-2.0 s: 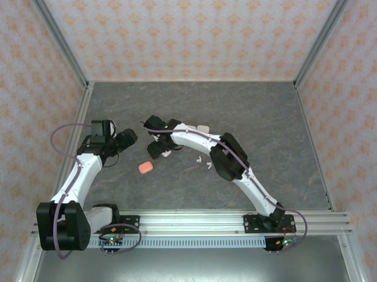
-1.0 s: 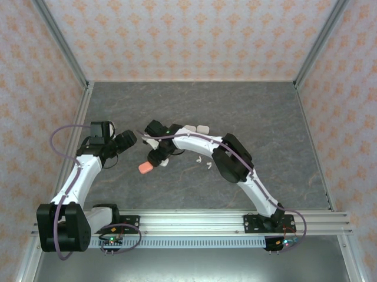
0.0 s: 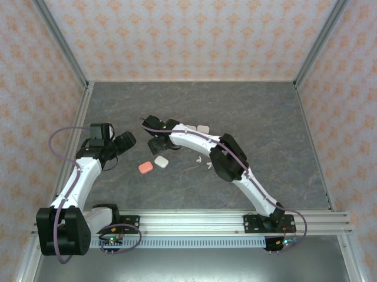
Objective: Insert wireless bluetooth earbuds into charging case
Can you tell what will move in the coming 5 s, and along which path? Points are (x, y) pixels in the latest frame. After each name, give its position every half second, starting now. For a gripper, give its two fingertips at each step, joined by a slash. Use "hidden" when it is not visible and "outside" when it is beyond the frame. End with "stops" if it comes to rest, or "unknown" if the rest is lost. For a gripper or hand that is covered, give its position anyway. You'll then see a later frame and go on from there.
white charging case: (161, 162) (162, 163) (172, 172) (184, 175) (195, 177) (198, 174) (199, 173) (199, 168) (193, 149) (190, 142) (189, 142)
robot's left gripper: (119, 147)/(133, 139) (119, 148)/(133, 140) (119, 148)/(133, 140) (119, 149)/(134, 140) (119, 149)/(134, 140) (120, 149)/(134, 140) (120, 149)/(134, 140) (126, 148)/(139, 140) (151, 139)/(161, 134) (172, 137)/(180, 137) (185, 141)/(191, 142)
robot's right gripper: (156, 151)/(169, 141) (157, 158)/(170, 147) (168, 168)/(183, 155) (180, 181)/(194, 167) (193, 185)/(208, 171) (193, 178)/(208, 167) (192, 178)/(204, 170) (195, 174)/(202, 169) (189, 154)/(195, 146) (186, 149)/(190, 139) (184, 149)/(189, 139)

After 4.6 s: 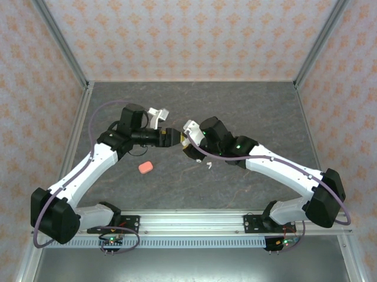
white charging case: (189, 142) (189, 142) (188, 141) (178, 128) (179, 122) (178, 122) (178, 123) (177, 123) (177, 126) (178, 128) (178, 130)
robot's left gripper: (176, 139)/(185, 139) (186, 142)/(190, 142) (186, 142)/(188, 143) (176, 128)/(178, 129) (175, 122)/(177, 123) (175, 120)/(177, 122) (174, 121)/(176, 123) (175, 124)/(177, 126) (176, 126)/(178, 128) (180, 130)/(182, 133) (175, 133)/(177, 137)
robot's right gripper: (185, 149)/(190, 139) (184, 149)/(189, 139) (183, 155)/(192, 135) (199, 141)/(212, 125) (190, 131)/(200, 116) (184, 125)/(192, 112) (182, 123)/(190, 111) (183, 120)/(192, 108) (186, 119)/(196, 107) (203, 132)/(216, 128) (204, 155)/(214, 153)

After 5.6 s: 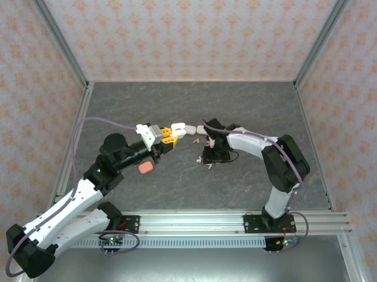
white charging case: (178, 130) (178, 130) (178, 132) (178, 130) (182, 131) (185, 131) (186, 129) (186, 130) (187, 129) (189, 127) (189, 126)
white earbud: (209, 165) (209, 165) hidden hidden (203, 118) (197, 122) (194, 125) stops
robot's left gripper: (175, 134)/(177, 137) (175, 134)/(177, 137) (174, 134)/(176, 138) (175, 133)/(177, 136) (179, 133)/(181, 137) (181, 134)/(183, 137) (182, 132)/(184, 135) (183, 132)/(185, 135) (184, 131)/(186, 134) (186, 128)/(188, 131) (187, 128)/(188, 131)
robot's right gripper: (206, 164)/(214, 162) (205, 165)/(211, 164) (207, 162)/(210, 161) (208, 136)/(211, 134) (204, 120)/(207, 116) (196, 123)/(199, 119) (194, 127)/(196, 122) stops

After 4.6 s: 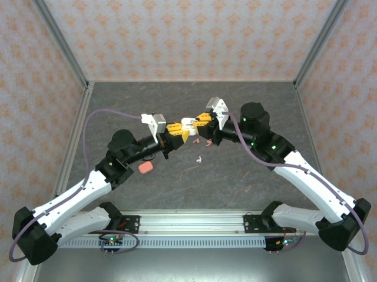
white charging case: (189, 127) (189, 126) (189, 127) (189, 127) (188, 126) (188, 125) (180, 126) (170, 133) (170, 134) (172, 134) (174, 133)
white earbud: (193, 125) (192, 126) (192, 126) (192, 126) (191, 125) (191, 125) (184, 126) (173, 133) (174, 134) (176, 134) (178, 133)
robot's left gripper: (186, 128)/(188, 131) (187, 128)/(188, 131) (186, 129)/(188, 132) (187, 129)/(189, 132) (185, 126)/(188, 129) (186, 126)/(188, 130) (178, 129)/(180, 132) (167, 136)/(169, 139) (166, 137)/(169, 140) (170, 138)/(172, 141) (172, 136)/(175, 139)
robot's right gripper: (193, 125)/(195, 121) (193, 127)/(196, 120) (192, 128)/(199, 113) (198, 110)/(211, 96) (193, 122)/(206, 111) (193, 123)/(205, 113) (199, 122)/(215, 114) (196, 149)/(212, 146) (194, 159)/(209, 154) (199, 163)/(211, 157) (207, 164)/(219, 158)

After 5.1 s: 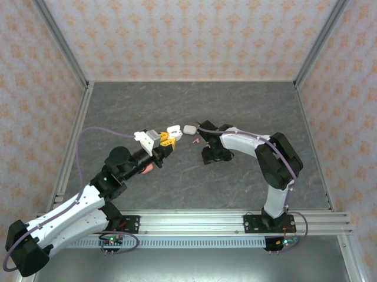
white charging case: (174, 133) (174, 133) (174, 133) (175, 133) (176, 133) (180, 129) (187, 126) stops
white earbud: (178, 133) (178, 133) (178, 133) (178, 133) (179, 133) (183, 129) (191, 125) hidden hidden hidden hidden
white earbud: hidden (204, 160) (204, 160) (204, 157) (203, 153) hidden hidden hidden hidden (186, 123) (187, 123)
robot's left gripper: (172, 136)/(175, 139) (172, 136)/(175, 139) (172, 136)/(175, 139) (172, 136)/(175, 139) (173, 136)/(176, 138) (178, 132)/(180, 134) (185, 128)/(188, 130) stops
robot's right gripper: (209, 163)/(221, 158) (206, 159)/(218, 154) (202, 159)/(210, 157) (203, 159)/(208, 158) (202, 151)/(206, 150) (204, 121)/(208, 119) (195, 116)/(199, 113) (185, 121)/(188, 117) stops

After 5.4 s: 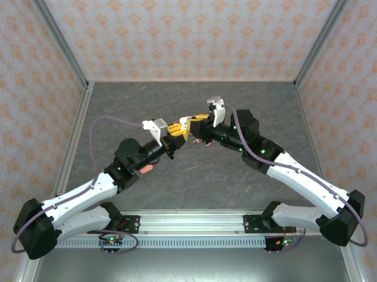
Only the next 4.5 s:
robot's right gripper: (187, 123)/(191, 120) (188, 124)/(192, 120) (187, 120)/(191, 117) (183, 121)/(187, 118) (182, 122)/(185, 119) (182, 124)/(186, 120) (179, 123)/(185, 117) (188, 115)/(201, 103) (179, 129)/(188, 119) (184, 131)/(191, 120)

